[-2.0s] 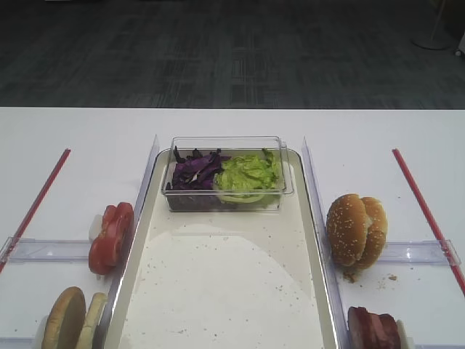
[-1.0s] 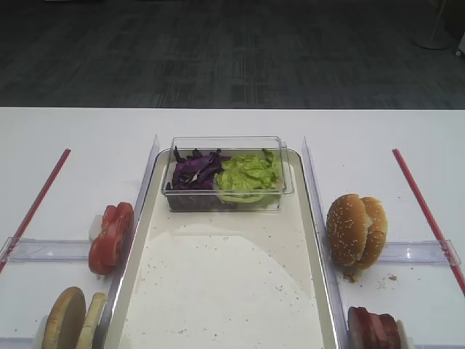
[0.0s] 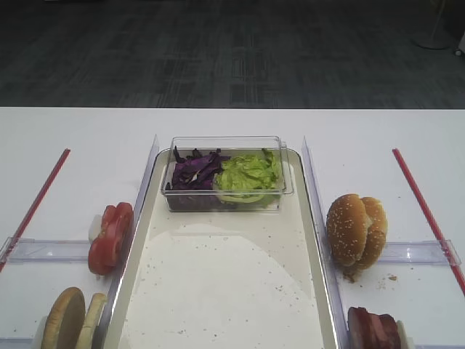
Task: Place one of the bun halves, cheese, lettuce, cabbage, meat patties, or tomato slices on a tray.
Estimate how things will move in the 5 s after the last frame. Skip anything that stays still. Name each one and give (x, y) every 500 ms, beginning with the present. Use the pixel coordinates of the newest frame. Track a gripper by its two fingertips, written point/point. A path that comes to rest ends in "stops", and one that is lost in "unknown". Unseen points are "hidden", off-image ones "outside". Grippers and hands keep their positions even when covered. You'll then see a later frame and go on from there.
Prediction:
robot's left gripper: outside outside outside outside outside/(8, 293) (6, 284)/(56, 285) (29, 303)/(79, 309) (47, 332)/(99, 342) (58, 330)/(109, 339) (82, 329)/(126, 338) (82, 322)/(124, 332)

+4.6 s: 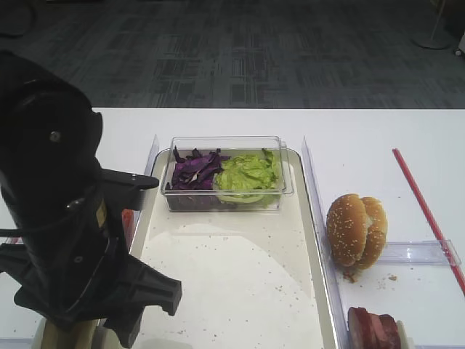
pale flat bun half: (90, 326) (90, 326) (90, 326) (90, 326) (90, 326) (90, 327) (90, 327) (83, 327) (80, 326) (79, 325) (96, 298)
robot's left gripper: (80, 328)/(124, 338) (81, 322)/(123, 333) (89, 320)/(126, 330) (82, 312)/(119, 320) (84, 312)/(117, 320) (85, 322)/(116, 330) (89, 322)/(108, 327) (83, 319)/(90, 322) (82, 320)/(88, 322) (81, 318)/(86, 319) (99, 282)/(105, 283)

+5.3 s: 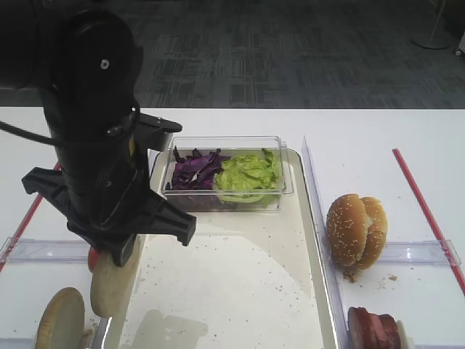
pale flat bun half: (116, 275) (152, 286) (180, 285) (197, 267) (214, 249) (221, 248) (221, 260) (217, 266) (222, 273) (216, 282) (214, 284)
robot's left gripper: (116, 257)/(122, 259) (133, 272)/(138, 274) (194, 251)/(198, 251) (205, 203)/(209, 202) (217, 224)/(219, 222) (218, 238)/(220, 237) (219, 251)/(221, 250) (215, 257)/(217, 256) (220, 263)/(222, 262) (214, 271)/(216, 270) (213, 272)/(215, 272)

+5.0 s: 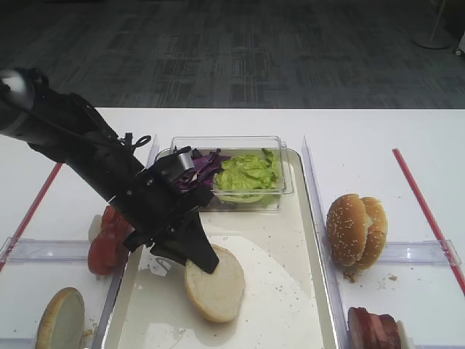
pale flat bun half: (214, 284) (212, 286) (215, 284) (223, 296) (225, 299) stops
robot's left gripper: (213, 272)/(215, 272) (208, 275)/(220, 269) (210, 261)/(226, 254) (201, 263)/(217, 257) (200, 263)/(216, 258) (191, 227)/(207, 223) (151, 171)/(169, 172) (100, 155)/(131, 161) (85, 152)/(122, 160) (59, 144)/(96, 154) (8, 140)/(47, 145)

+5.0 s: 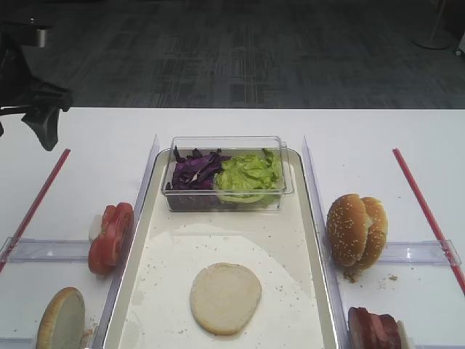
robot's left gripper: (5, 139)/(45, 145) (5, 131)/(43, 137) outside/(13, 86) outside outside outside stops

